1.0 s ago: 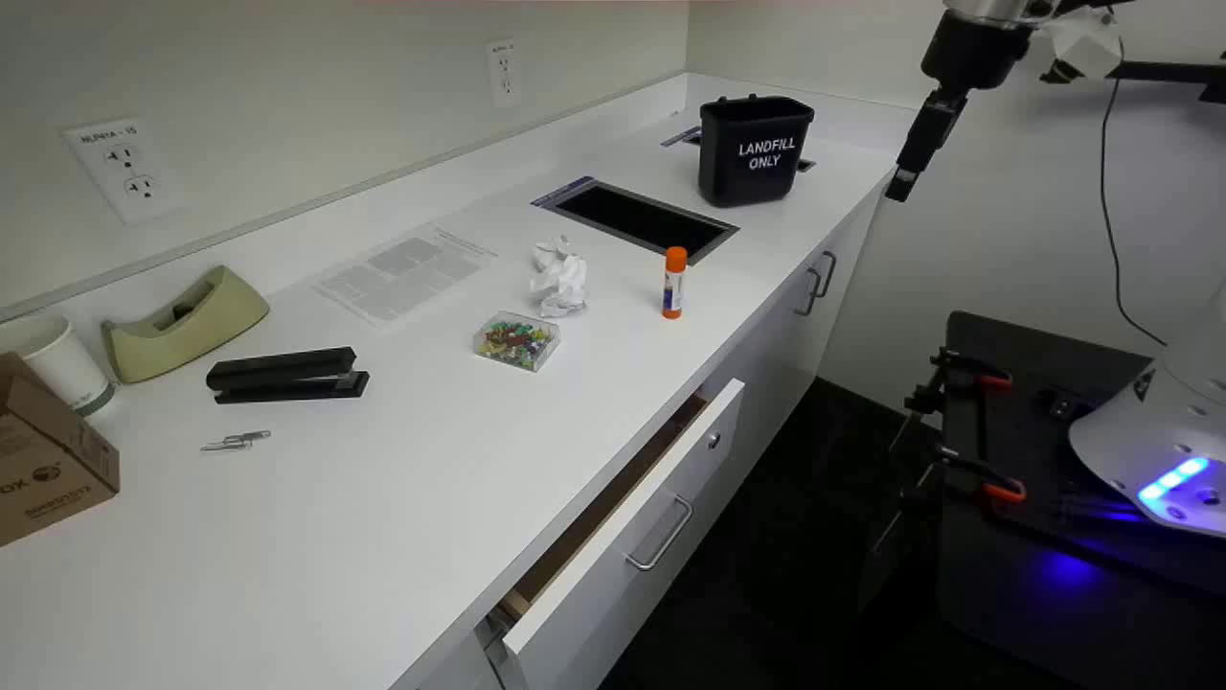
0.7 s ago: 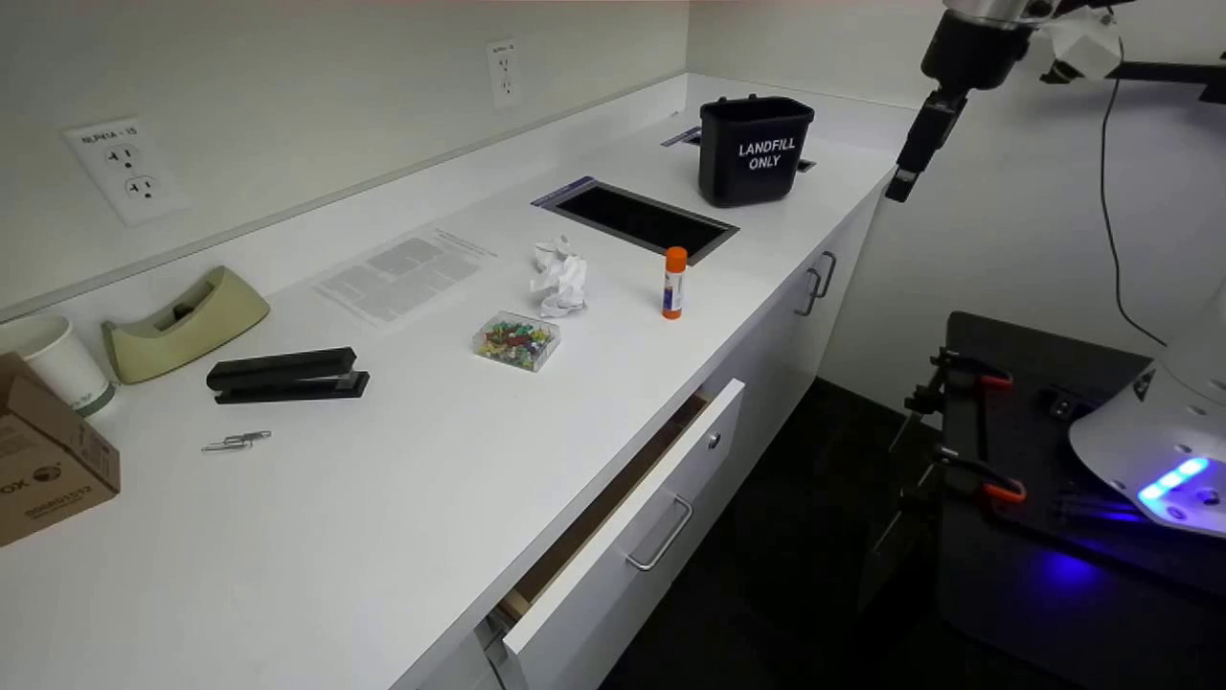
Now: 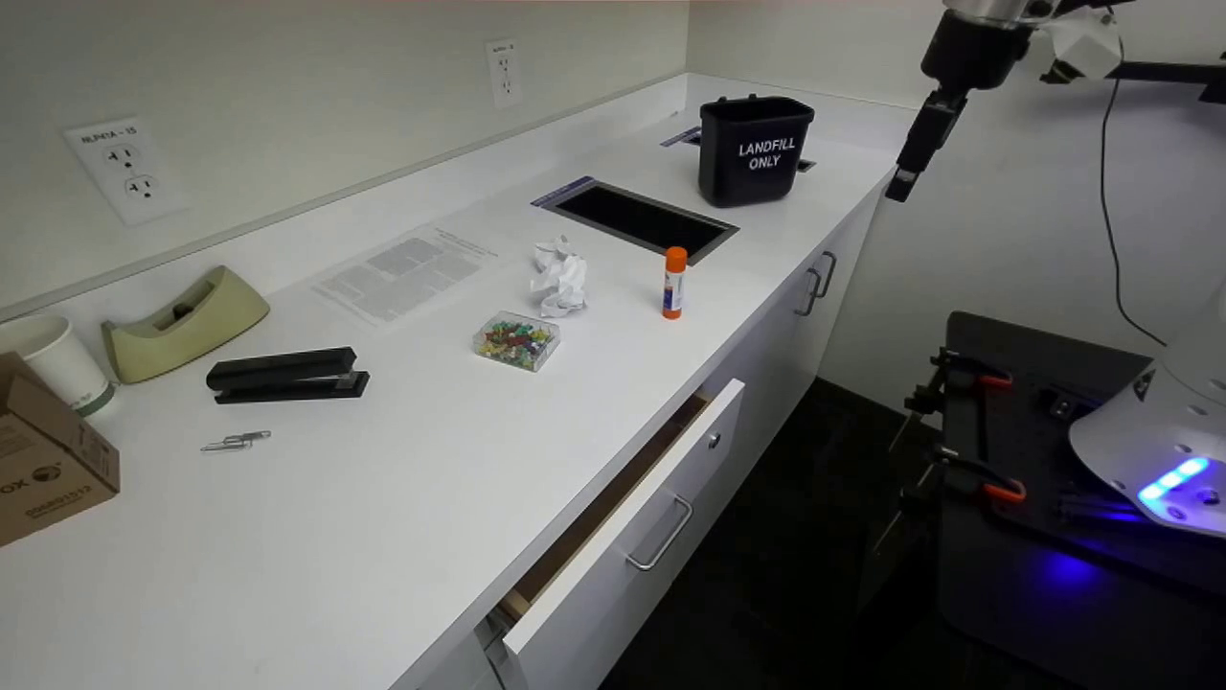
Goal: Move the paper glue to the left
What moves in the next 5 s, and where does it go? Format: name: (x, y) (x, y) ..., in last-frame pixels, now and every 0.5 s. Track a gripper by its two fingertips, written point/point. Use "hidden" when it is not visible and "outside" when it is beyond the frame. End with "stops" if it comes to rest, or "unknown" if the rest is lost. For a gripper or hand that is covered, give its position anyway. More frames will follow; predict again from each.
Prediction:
orange-capped glue stick: (674, 282) (674, 282) (674, 282) (674, 282) (674, 282) (674, 282) (674, 282) (674, 282) (673, 279) (637, 271) (596, 273)
gripper: (910, 169)/(893, 197) (887, 159)/(871, 187) (782, 168)/(763, 198) (757, 193)/(737, 224) (735, 219)/(713, 250) (712, 234)/(687, 267) (699, 244)/(672, 277) (685, 256)/(664, 281) (675, 269)/(665, 280) (643, 254)/(634, 265) (576, 270)/(573, 286)

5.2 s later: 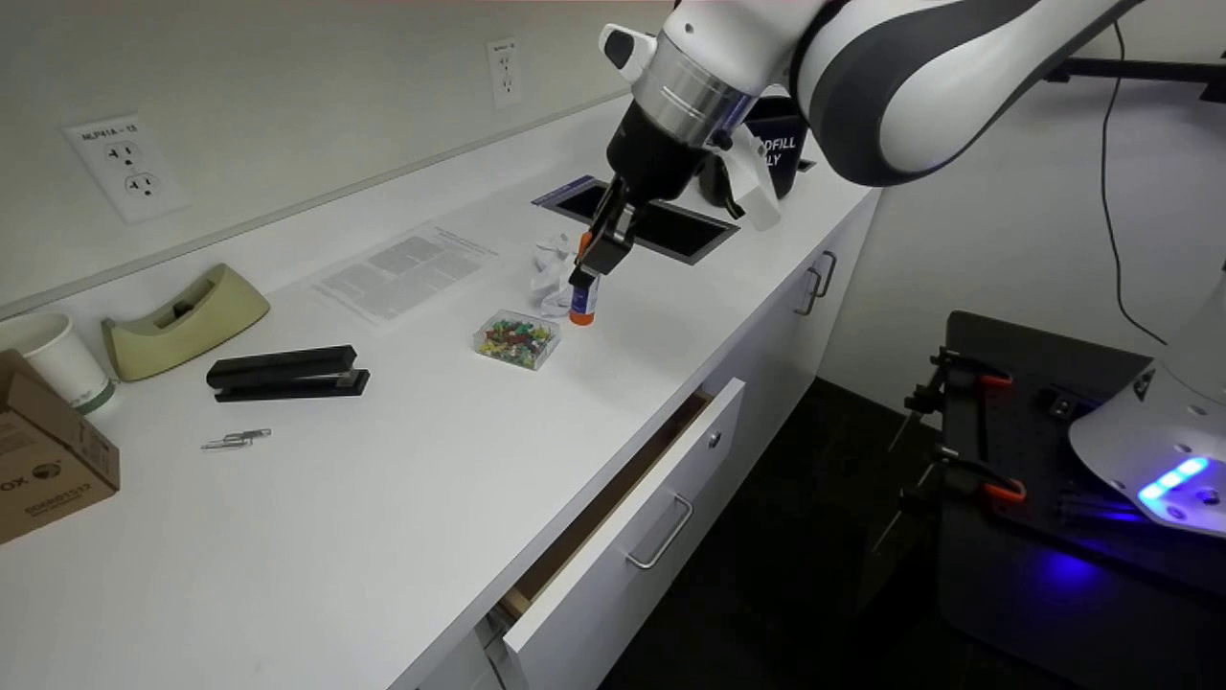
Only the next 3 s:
orange-capped glue stick: (586, 278) (551, 314) (492, 370) (489, 388) (486, 405) stops
gripper: (580, 267)/(576, 283) (550, 298)/(549, 317) (483, 355)/(486, 377) (474, 383)/(476, 404) (476, 393)/(478, 414) (470, 388)/(473, 421) (465, 359)/(471, 424)

